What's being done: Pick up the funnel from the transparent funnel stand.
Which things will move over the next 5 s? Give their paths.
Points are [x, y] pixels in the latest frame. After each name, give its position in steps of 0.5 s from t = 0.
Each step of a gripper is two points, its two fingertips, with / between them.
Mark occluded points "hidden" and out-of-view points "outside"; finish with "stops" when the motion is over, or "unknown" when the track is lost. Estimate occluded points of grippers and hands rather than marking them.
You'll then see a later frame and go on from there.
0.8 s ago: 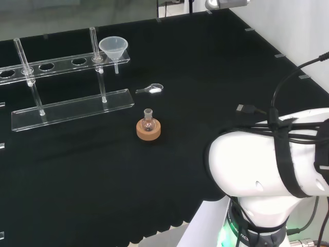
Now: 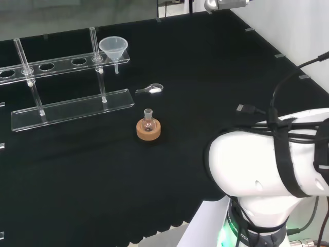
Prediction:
robot gripper: outside outside outside outside [108, 27]/[113, 5] [102, 37]/[105, 14] [103, 48]/[104, 24] [103, 57]/[102, 31] [105, 59]/[103, 34] [107, 62]/[105, 36] [109, 63]/[106, 39]

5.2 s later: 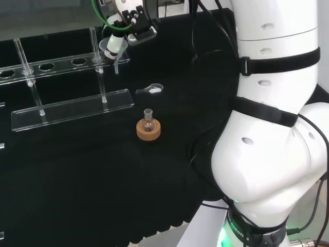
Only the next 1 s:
translucent plastic funnel: [114, 51] [117, 56] [117, 41]
robot gripper: [109, 63]/[107, 40] [113, 64]/[111, 45] [114, 52]/[113, 35]

